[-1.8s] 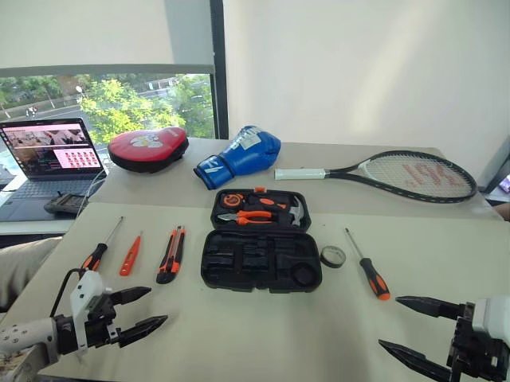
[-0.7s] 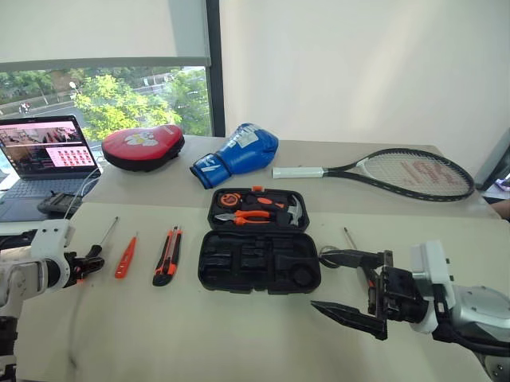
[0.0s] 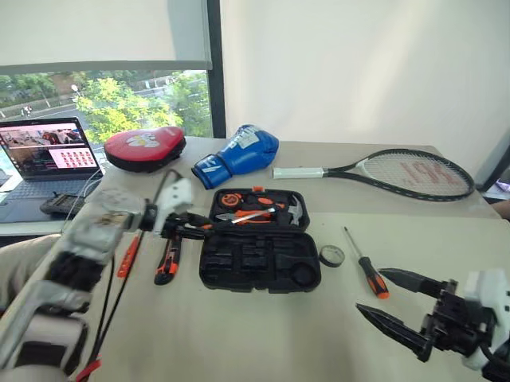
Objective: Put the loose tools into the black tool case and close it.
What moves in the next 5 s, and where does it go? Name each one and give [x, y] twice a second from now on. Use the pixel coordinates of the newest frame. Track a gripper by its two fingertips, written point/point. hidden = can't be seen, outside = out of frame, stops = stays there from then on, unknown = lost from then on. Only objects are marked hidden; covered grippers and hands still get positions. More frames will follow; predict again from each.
black tool case: [260, 241] [257, 241] [256, 241] [256, 241] [256, 241] [250, 240] [250, 238] [251, 238] [243, 237] stops
black and orange flathead screwdriver: [229, 222] [233, 233] [236, 237] [237, 238] [238, 238] [235, 236] [236, 234] [237, 233] [228, 233] stops
black and orange Phillips screwdriver: [369, 267] [368, 266] [368, 266] [369, 267] [369, 268] [366, 267] [368, 267] [369, 267] [326, 229] [280, 238] [266, 246]
left gripper: [213, 221]/[215, 233] [221, 231]/[221, 239] [225, 235]/[224, 241] [227, 235]/[225, 241] [228, 236]/[227, 241] [224, 213]/[224, 219] [224, 222]/[230, 245] [234, 246]/[242, 286] [223, 238]/[237, 273] [186, 244]/[197, 276] [174, 249]/[186, 281]
right gripper: [379, 271]/[355, 304] [394, 280]/[367, 315] [396, 280]/[369, 316] [390, 273]/[363, 309] [385, 267]/[357, 303] [376, 262]/[349, 299] [385, 254]/[358, 279] [372, 262]/[359, 270] [323, 225]/[319, 232] [284, 233]/[280, 241] [274, 242]/[270, 250]

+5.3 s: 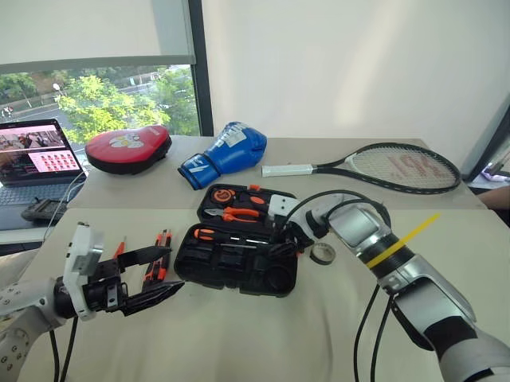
orange voltage tester pen: [116, 259] [116, 259] [116, 259] [116, 259] [116, 259] [116, 259] [116, 259] [116, 260] [115, 261] [114, 261] [172, 243]
left gripper: [172, 250]/[185, 283] [174, 247]/[187, 279] [175, 247]/[189, 276] [176, 244]/[190, 273] [177, 244]/[192, 273] [179, 244]/[193, 273] [180, 244]/[194, 273] [163, 247]/[175, 267] [143, 249]/[151, 259] [125, 257]/[129, 260] [171, 239]/[173, 247]
right gripper: [273, 245]/[269, 252] [265, 226]/[262, 232] [280, 219]/[277, 224] [292, 231]/[288, 235] [287, 235]/[283, 240] [275, 235]/[272, 240] [264, 235]/[261, 240] [274, 237]/[269, 254] [296, 229]/[288, 260] [312, 229]/[302, 270] [319, 239]/[307, 281]

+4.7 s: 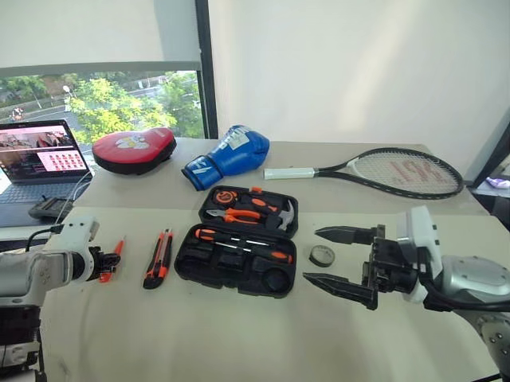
black tool case: [240, 242] [246, 242] stops
black and orange flathead screwdriver: [226, 238] [233, 237] stops
orange voltage tester pen: [113, 260] [211, 232] [219, 242] [222, 246] stops
orange and black utility knife: [159, 259] [165, 258] [166, 257] [166, 257] [166, 257] [168, 257] [170, 256] [171, 255] [180, 222] [229, 209] [222, 255]
left gripper: [117, 257]/[120, 260] [207, 227]/[209, 238] [215, 239]/[215, 247] [221, 238]/[219, 245] [220, 223]/[220, 229] [223, 232]/[222, 237] [224, 237]/[223, 242] [163, 244]/[188, 239] [173, 219]/[193, 219] [218, 207]/[222, 221] [212, 249]/[210, 262]
right gripper: [314, 232]/[303, 275] [323, 243]/[309, 285] [348, 266]/[329, 309] [358, 275]/[337, 319] [359, 274]/[338, 317] [358, 275]/[337, 316] [355, 275]/[334, 317] [342, 261]/[327, 305] [344, 263]/[329, 307] [350, 266]/[333, 310] [361, 274]/[341, 317]

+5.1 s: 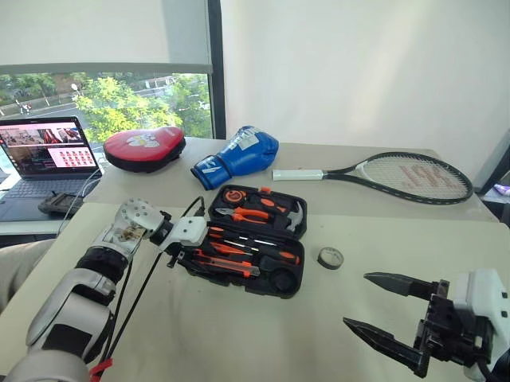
orange and black utility knife: [221, 264] [228, 267] [228, 270] [227, 272] [225, 273] [222, 273] stops
roll of black tape: [331, 259] [331, 259] [329, 259] [328, 260] [326, 259] [324, 259] [323, 258] [323, 258] [305, 268] [288, 278] [277, 284]
left gripper: [210, 257]/[207, 270] [215, 259]/[214, 273] [226, 218]/[229, 233] [227, 243]/[225, 253] [217, 247]/[218, 257] [204, 248]/[213, 268] [206, 254]/[217, 283] [208, 259]/[220, 295] [203, 260]/[215, 294] [198, 261]/[209, 293] [195, 247]/[208, 271]
right gripper: [363, 275]/[343, 318] [363, 272]/[342, 316] [361, 272]/[341, 315] [353, 273]/[335, 317] [348, 262]/[330, 300] [337, 248]/[320, 275] [326, 250]/[315, 267] [316, 252]/[311, 260] [300, 262]/[295, 274] [283, 272]/[279, 288] [277, 266]/[274, 282]

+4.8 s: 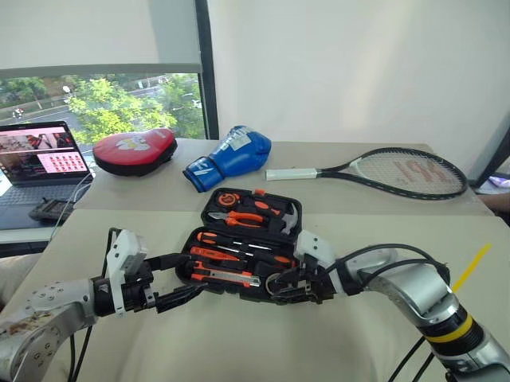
black tool case: [242, 246] [239, 246] [236, 246] [238, 247] [247, 242] [257, 246] [259, 267] [255, 262] [244, 243] [244, 238] [245, 238]
black and orange Phillips screwdriver: [259, 256] [256, 256] [254, 256] [257, 259] [265, 258] [273, 251] hidden hidden hidden hidden hidden
orange voltage tester pen: [217, 255] [214, 255] [211, 256] [212, 260] [221, 262] [230, 259] hidden hidden hidden hidden hidden
orange and black utility knife: [222, 275] [219, 276] [216, 278] [219, 281] [230, 283] [242, 282] [241, 286] hidden hidden hidden hidden
roll of black tape: [278, 284] [276, 285] [274, 286] [277, 289] [289, 287] [300, 280] [300, 285] hidden hidden hidden hidden
left gripper: [192, 256]/[208, 284] [198, 233]/[207, 251] [204, 209]/[206, 218] [204, 207]/[204, 214] [201, 206]/[201, 213] [197, 219]/[196, 231] [181, 245]/[184, 261] [174, 246]/[180, 253] [202, 240]/[204, 245] [201, 238]/[225, 269] [201, 239]/[228, 275]
right gripper: [274, 279]/[270, 297] [281, 247]/[279, 260] [289, 216]/[288, 222] [295, 211]/[295, 217] [307, 206]/[306, 212] [321, 216]/[318, 228] [328, 275]/[324, 289] [320, 294]/[318, 300] [301, 240]/[300, 244] [295, 248]/[282, 261] [289, 253]/[274, 266]

